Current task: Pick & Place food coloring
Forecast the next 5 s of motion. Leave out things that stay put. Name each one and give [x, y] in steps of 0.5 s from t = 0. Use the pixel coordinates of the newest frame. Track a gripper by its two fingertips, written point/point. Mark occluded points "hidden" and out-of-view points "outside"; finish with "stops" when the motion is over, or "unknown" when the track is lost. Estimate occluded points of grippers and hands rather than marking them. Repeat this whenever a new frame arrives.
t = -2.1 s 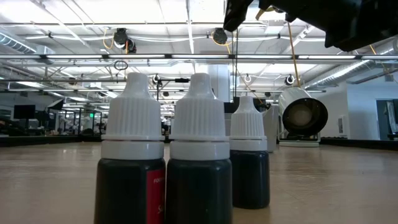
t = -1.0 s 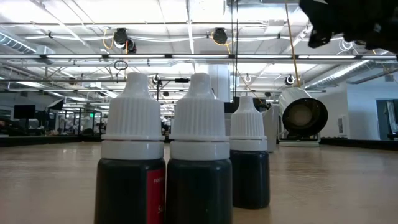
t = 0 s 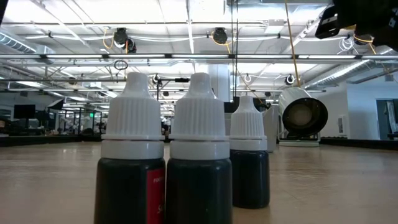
robot's left gripper: outside [244, 32]/[245, 30] [245, 81]/[246, 80] [239, 114]/[239, 115] [243, 119]/[243, 120] [249, 127]/[248, 128] [247, 139]/[247, 140] [247, 140]/[247, 141] [248, 135]/[247, 138] [238, 50]/[235, 49] outside

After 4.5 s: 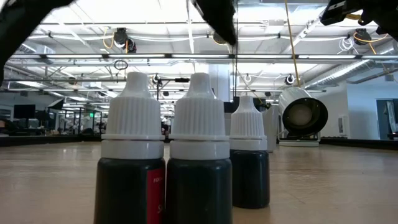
robot's left gripper: [238, 50]/[235, 49] outside outside outside [88, 22]/[87, 22] outside outside [84, 14]/[84, 14] [87, 33]/[87, 33] [89, 36]/[88, 36] [92, 42]/[92, 42]
robot's right gripper: outside outside outside outside outside [312, 6]/[312, 6] [312, 4]/[312, 4] [312, 5]/[312, 5] [318, 1]/[318, 1] [318, 8]/[318, 8] [297, 13]/[297, 13]

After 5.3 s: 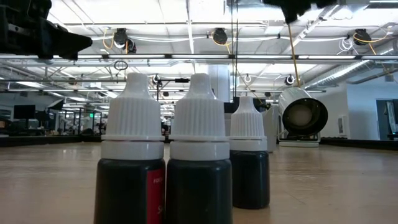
white-capped dark food coloring bottle: [249, 154] [249, 154] [249, 154] [249, 154] [250, 154] [251, 155] [252, 154] [249, 124] [239, 41] [236, 54] [237, 93]
robot's left gripper: [93, 42]/[92, 41] [93, 42]/[91, 41] [93, 45]/[91, 45] [93, 47]/[91, 46] [93, 47]/[91, 46] [93, 47]/[91, 46] [93, 47]/[91, 46] [93, 50]/[90, 49] [93, 50]/[90, 49] [92, 51]/[90, 50] [92, 54]/[90, 53]
robot's right gripper: outside outside outside [235, 40]/[219, 64] [258, 133]/[234, 136] [240, 153]/[227, 152] [238, 153]/[229, 152] [232, 126]/[228, 127] [232, 16]/[233, 18] [235, 60]/[237, 60] [238, 97]/[239, 96]

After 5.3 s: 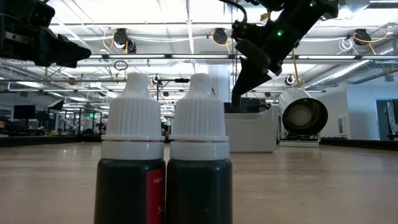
white-capped dark food coloring bottle: [236, 95] [241, 108] [242, 112] [241, 115] [241, 115] hidden hidden hidden hidden hidden hidden
white plastic organizer bin: [230, 131] [230, 131] [230, 131] [230, 131] [231, 131] [234, 131] [238, 131] stops
robot's right gripper: [235, 96]/[237, 96] [240, 108]/[242, 108] [238, 114]/[240, 114] [241, 116]/[242, 116] [241, 119]/[243, 119] [241, 129]/[242, 128] [244, 131]/[246, 131] [244, 132]/[245, 132] [245, 133]/[246, 133] [249, 136]/[250, 135] [250, 137]/[251, 136]

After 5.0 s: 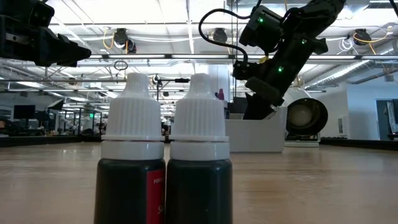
white plastic organizer bin: [239, 131] [239, 131] [241, 131] [246, 131] stops
purple-capped bottle: [221, 110] [221, 110] [223, 110] [228, 110] stops
robot's left gripper: [92, 54]/[90, 53] [92, 54]/[90, 53] [92, 54]/[90, 53] [92, 54]/[90, 53] [92, 54]/[90, 53] [92, 54]/[90, 53] [92, 54]/[90, 53] [92, 53]/[90, 53] [93, 78]/[93, 78] [134, 96]/[134, 96] [174, 114]/[174, 114]
robot's right gripper: [250, 137]/[251, 136] [250, 137]/[251, 136] [250, 138]/[252, 137] [251, 139]/[253, 138] [248, 109]/[249, 110] [257, 114]/[258, 114] [261, 112]/[261, 112] [263, 80]/[263, 80] [296, 99]/[296, 99] [302, 117]/[302, 117] [303, 126]/[303, 126]

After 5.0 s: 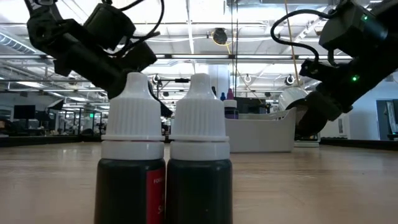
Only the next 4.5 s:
white plastic organizer bin: [248, 131] [248, 131] [248, 131] [248, 131] [241, 131] [233, 131] stops
purple-capped bottle: [230, 110] [230, 110] [230, 110] [230, 110] [223, 110] [215, 110] stops
robot's left gripper: [174, 114]/[174, 114] [174, 119]/[174, 119] [174, 120]/[174, 120] [174, 119]/[174, 119] [176, 116]/[176, 116] [177, 116]/[177, 116] [177, 116]/[177, 116] [182, 108]/[182, 108] [179, 114]/[179, 114] [177, 117]/[177, 117]
robot's right gripper: [303, 126]/[303, 126] [308, 145]/[308, 145] [305, 144]/[305, 144] [292, 131]/[292, 131] [288, 128]/[288, 128] [277, 125]/[277, 125] [275, 124]/[275, 124] stops

